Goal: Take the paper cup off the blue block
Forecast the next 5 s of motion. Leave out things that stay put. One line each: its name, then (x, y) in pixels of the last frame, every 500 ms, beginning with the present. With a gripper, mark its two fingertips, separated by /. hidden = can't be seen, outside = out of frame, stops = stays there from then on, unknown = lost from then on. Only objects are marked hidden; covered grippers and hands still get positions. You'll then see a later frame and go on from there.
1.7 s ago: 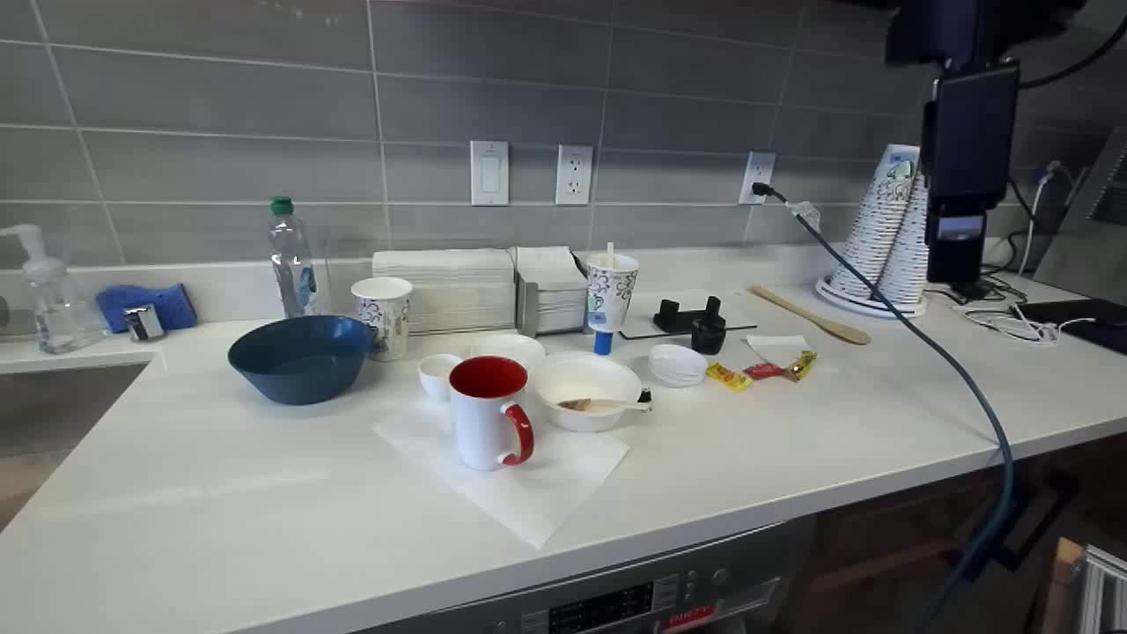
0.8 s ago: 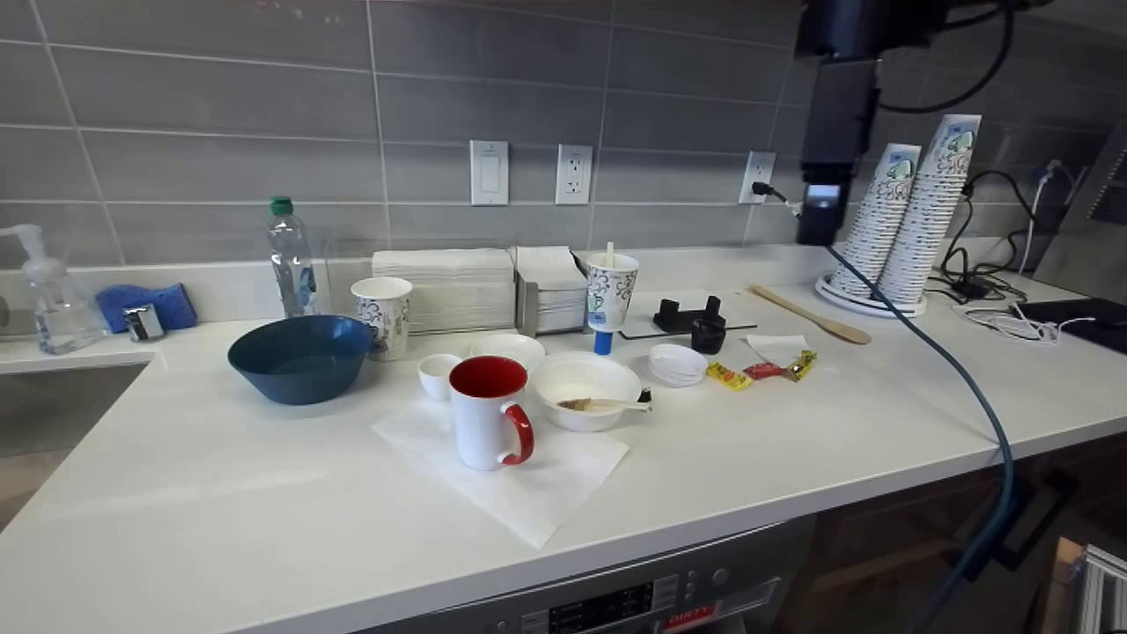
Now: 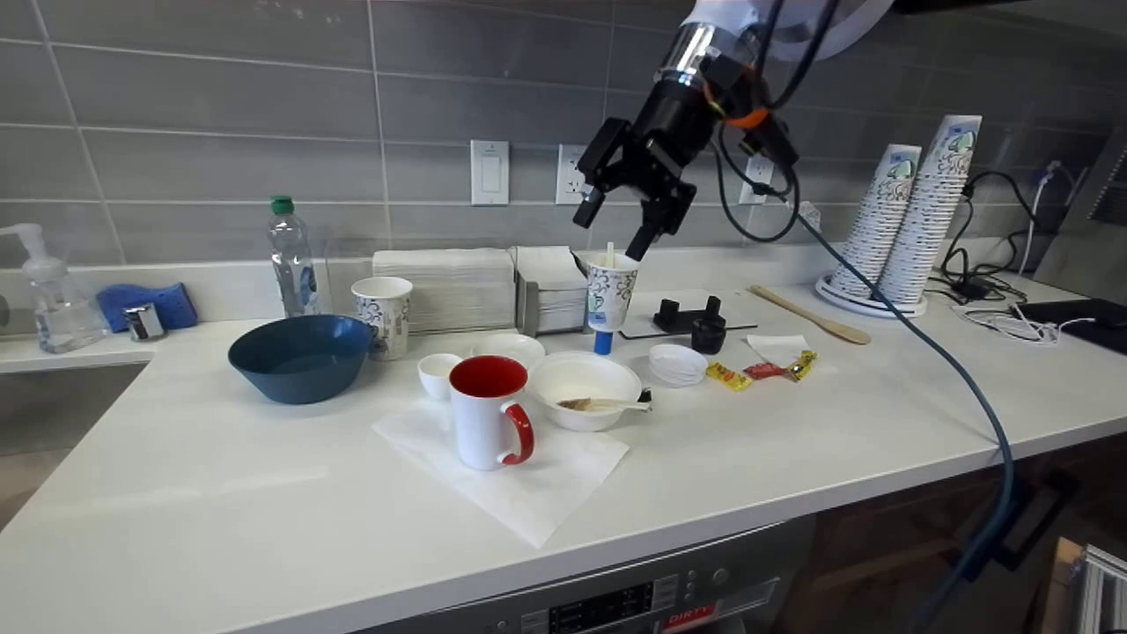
patterned paper cup: (609, 292) (609, 292) (609, 292) (608, 292) (601, 294) (584, 305) (572, 318) stops
gripper: (633, 259)/(584, 230) (610, 306)/(561, 278) (606, 303)/(557, 275) (600, 319)/(553, 289) (582, 345)/(536, 316) (562, 359)/(518, 330) (555, 366)/(512, 338) (555, 364)/(513, 335) (557, 363)/(515, 334) (554, 366)/(512, 337) (552, 369)/(509, 340)

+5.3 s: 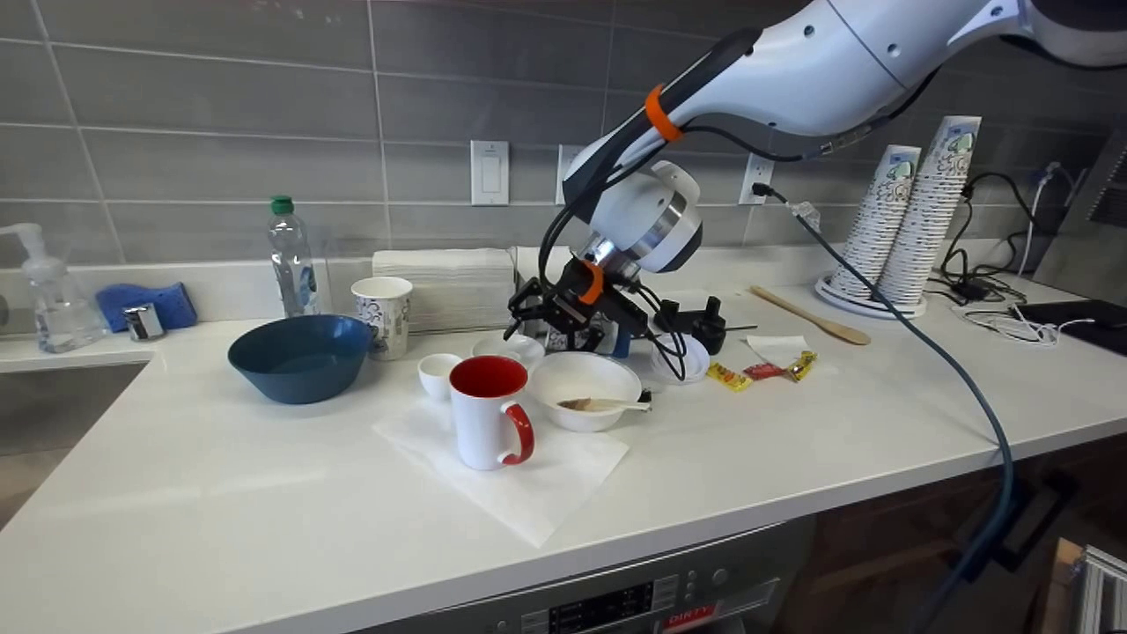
gripper: (551, 371)/(508, 342) (553, 363)/(509, 334) (569, 337)/(526, 305) (596, 310)/(549, 282) (636, 288)/(581, 276) (629, 273)/(571, 268) (634, 272)/(576, 269) (622, 261)/(564, 267) (599, 274)/(546, 285) (589, 285)/(540, 297) (593, 290)/(546, 305)

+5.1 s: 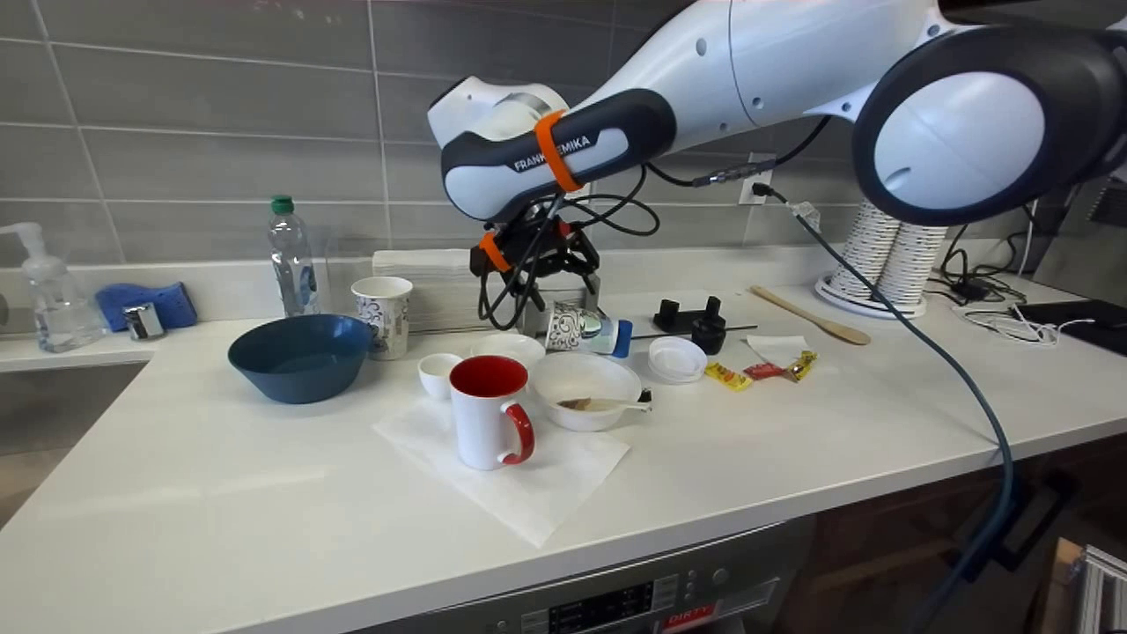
patterned paper cup: (579, 329) (590, 331) (600, 332) (607, 333) (611, 333) (615, 332) (615, 329) (602, 323) (597, 319) stops
blue block: (622, 338) (631, 340) (641, 341) (648, 342) (653, 342) stops
gripper: (592, 290)/(545, 306) (592, 298)/(546, 314) (596, 300)/(572, 309) (596, 298)/(581, 304) (600, 298)/(583, 304) (599, 304)/(590, 307) (597, 305)/(595, 305) (589, 295)/(587, 295) stops

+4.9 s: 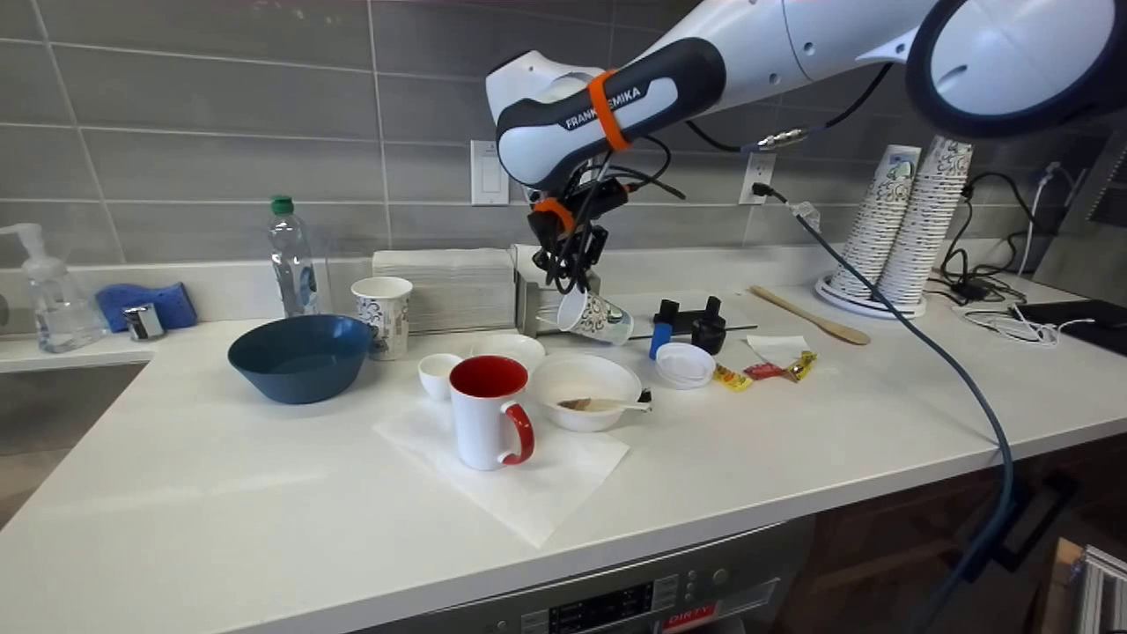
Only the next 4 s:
gripper: (586, 288)/(584, 289) (594, 288)/(593, 289) (596, 284)/(594, 285) (603, 278)/(601, 278) (608, 291)/(607, 291) (622, 300)/(621, 300) (632, 301)/(620, 295) (672, 300)/(639, 286) (739, 259)/(685, 242)

